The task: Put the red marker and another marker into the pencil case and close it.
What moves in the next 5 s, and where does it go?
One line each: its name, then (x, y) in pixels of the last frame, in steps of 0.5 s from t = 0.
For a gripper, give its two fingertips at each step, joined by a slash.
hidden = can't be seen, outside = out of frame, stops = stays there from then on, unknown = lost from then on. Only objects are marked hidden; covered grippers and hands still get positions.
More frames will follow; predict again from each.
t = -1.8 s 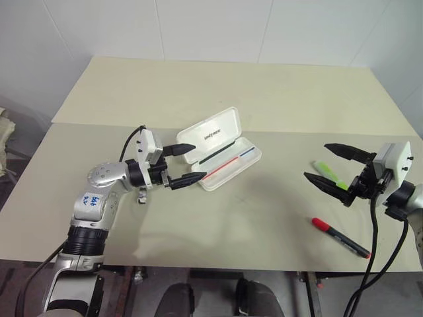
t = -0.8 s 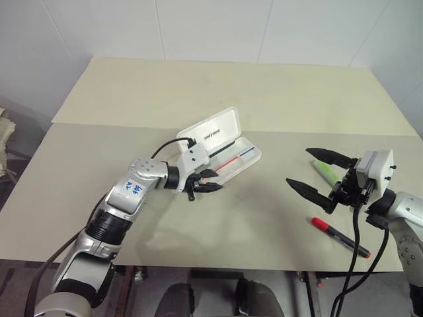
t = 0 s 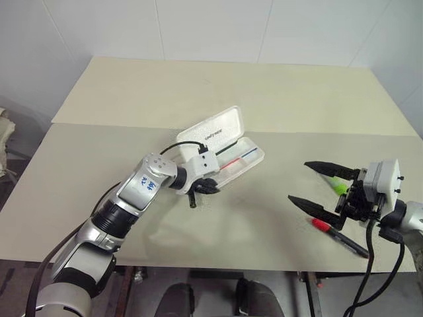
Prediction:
white pencil case: (221, 148) (242, 149) (254, 171) (257, 184) (258, 187) (258, 183) (257, 186) (257, 188) (257, 187) stops
left gripper: (217, 184)/(220, 191) (224, 183)/(226, 189) (223, 200)/(224, 206) (224, 204)/(223, 217) (229, 200)/(226, 221) (234, 194)/(233, 221) (233, 191)/(233, 218) (229, 185)/(229, 213) (211, 172)/(210, 201) (197, 164)/(197, 197) (195, 155)/(194, 190)
right gripper: (304, 163)/(288, 195) (303, 170)/(290, 205) (304, 168)/(291, 203) (305, 168)/(290, 202) (305, 166)/(289, 201) (303, 162)/(287, 197) (302, 163)/(287, 197) (306, 167)/(290, 200) (331, 189)/(315, 216) (357, 214)/(341, 237) (344, 224)/(332, 240)

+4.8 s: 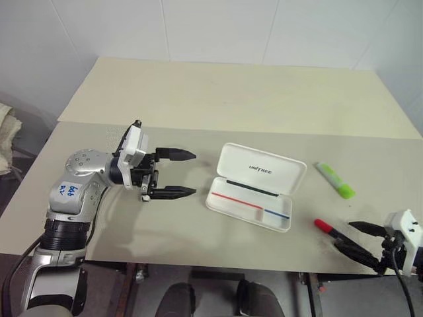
white pencil case: (256, 187) (251, 186) (251, 186) (252, 187) (250, 184) (249, 180) (251, 177) (251, 177) (249, 177) stops
red-capped black marker: (343, 239) (339, 234) (330, 197) (278, 187) (262, 192) (259, 190) (260, 188) (260, 188) (259, 188) stops
green highlighter: (335, 180) (329, 178) (329, 178) (331, 178) (328, 178) (327, 177) (331, 178) (331, 178) (330, 178) (325, 175) (317, 164)
small grey and white eraser: (146, 194) (141, 196) (141, 196) (142, 196) (140, 196) (140, 196) (142, 195) (142, 195) (141, 196) (137, 198) (138, 198)
left gripper: (196, 157)/(196, 191) (194, 153)/(192, 188) (191, 157)/(188, 192) (186, 159)/(183, 192) (184, 160)/(182, 192) (185, 158)/(185, 191) (188, 156)/(187, 189) (193, 155)/(192, 188) (197, 151)/(196, 185) stops
right gripper: (348, 223)/(334, 243) (336, 225)/(329, 235) (324, 191)/(319, 197) (269, 180)/(265, 189) (256, 184)/(252, 197) (262, 173)/(255, 194) (279, 168)/(266, 195) (332, 167)/(309, 181) (350, 178)/(326, 185) (338, 177)/(323, 183) (327, 167)/(316, 173)

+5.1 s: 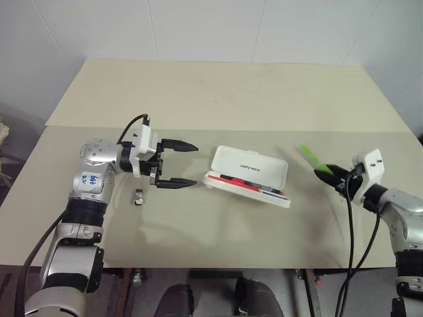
white pencil case: (247, 176) (247, 176) (247, 178) (248, 183) (249, 184) (249, 184) (249, 184) (249, 184) (251, 184) stops
green highlighter: (315, 162) (266, 144) (233, 175) (232, 203) (233, 206) (226, 201) (229, 203) (230, 204) (232, 204) stops
left gripper: (199, 149)/(198, 183) (196, 152)/(195, 184) (192, 154)/(191, 187) (193, 159)/(192, 192) (194, 162)/(193, 194) (195, 160)/(194, 193) (194, 160)/(194, 193) (195, 160)/(194, 193) (186, 162)/(187, 193) (151, 172)/(158, 201) (129, 185)/(139, 211)
right gripper: (325, 164)/(314, 170) (276, 148)/(266, 156) (243, 177)/(235, 186) (244, 203)/(236, 214) (245, 204)/(239, 216) (236, 198)/(232, 210) (239, 198)/(235, 212) (238, 192)/(233, 216) (251, 186)/(246, 214) (286, 176)/(282, 210) (291, 190)/(291, 228)

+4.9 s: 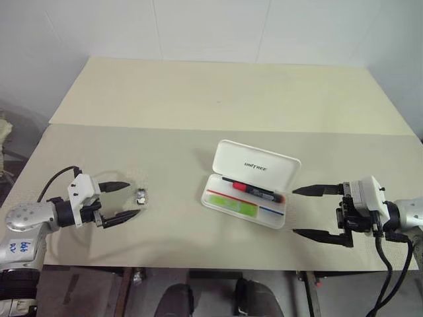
small grey and white eraser: (141, 196) (142, 195) (142, 195) (143, 195) (149, 189) (172, 162) (227, 177) (259, 197) (280, 214) (278, 213) (276, 217)
left gripper: (130, 184)/(141, 210) (131, 186)/(147, 206) (134, 188)/(157, 200) (136, 188)/(155, 193) (148, 186)/(157, 187) (177, 158)/(181, 166) (231, 172)/(234, 183) (264, 192)/(266, 202) (284, 209)/(284, 220) (284, 208)/(284, 221) (292, 194)/(288, 227)
right gripper: (292, 192)/(292, 230) (287, 191)/(287, 230) (282, 193)/(282, 231) (280, 190)/(281, 228) (280, 188)/(281, 227) (295, 186)/(291, 224) (314, 192)/(305, 230) (323, 194)/(311, 233) stops

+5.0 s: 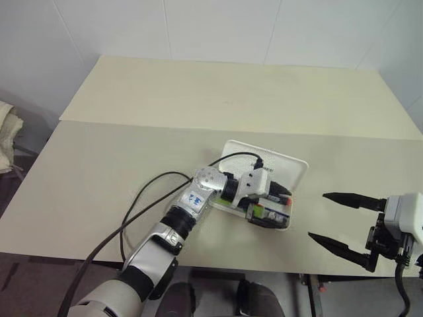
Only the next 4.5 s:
white pencil case: (257, 186) (257, 186) (257, 186) (257, 186) (257, 187) (256, 192) (251, 200) (249, 202) stops
left gripper: (292, 194)/(288, 227) (255, 179)/(252, 200) (218, 164)/(217, 174) (204, 150)/(204, 153) (225, 147)/(225, 150) (235, 152)/(235, 156) (242, 181)/(241, 184) (243, 196)/(243, 199) (222, 186)/(224, 196) (190, 164)/(193, 187)
right gripper: (323, 195)/(308, 233) (324, 189)/(311, 226) (325, 183)/(314, 219) (327, 179)/(317, 214) (328, 174)/(316, 208) (328, 170)/(314, 204) (327, 167)/(312, 201) (325, 167)/(309, 202) (320, 166)/(305, 199) (313, 162)/(300, 194)

